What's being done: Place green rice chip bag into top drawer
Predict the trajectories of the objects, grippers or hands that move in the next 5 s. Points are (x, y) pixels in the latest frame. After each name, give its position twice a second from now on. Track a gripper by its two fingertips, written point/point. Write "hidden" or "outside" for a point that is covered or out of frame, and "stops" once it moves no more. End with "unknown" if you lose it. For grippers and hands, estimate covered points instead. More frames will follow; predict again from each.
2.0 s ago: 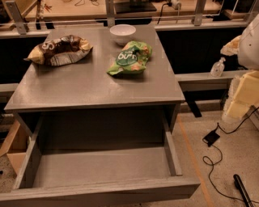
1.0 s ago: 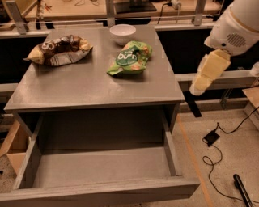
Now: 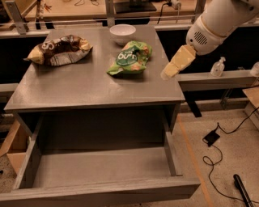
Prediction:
robot gripper with yellow fingers: (165, 76)/(200, 49) (162, 74)/(199, 49) (152, 67)/(194, 50) (140, 67)/(187, 52) (135, 66)/(182, 51) (133, 63)/(177, 49) (129, 60)/(172, 48) (123, 60)/(167, 50) (119, 62)/(161, 52) (117, 64)/(156, 56) (119, 66)/(149, 59)

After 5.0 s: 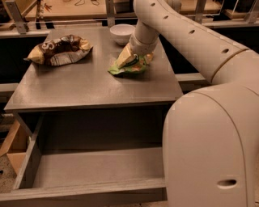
green rice chip bag: (131, 59) (134, 60) (141, 64) (147, 69) (147, 75) (147, 85) (147, 103) (146, 108) (139, 125) (129, 139) (120, 143)
robot gripper with yellow fingers: (119, 66)/(149, 59) (131, 65)/(145, 62) (143, 65)/(150, 63) (149, 68)/(156, 65) (149, 73)/(157, 70) (150, 83)/(157, 79) (151, 102)/(159, 97) (150, 106)/(158, 102) (143, 123)/(151, 118) (133, 136)/(141, 131) (122, 140)/(131, 135)

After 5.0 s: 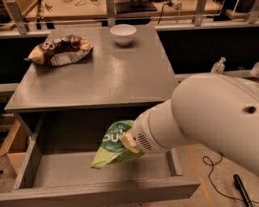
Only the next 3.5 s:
green rice chip bag: (120, 143) (120, 136) (116, 130) (115, 129) (115, 128) (117, 136) (121, 157) (121, 157)
robot gripper with yellow fingers: (122, 140)/(131, 135) (122, 133)/(130, 129) (118, 124)/(126, 122) (118, 122)/(125, 120) (117, 121)/(125, 119) (112, 126)/(132, 119) (97, 139)/(146, 118) (98, 138)/(148, 117)

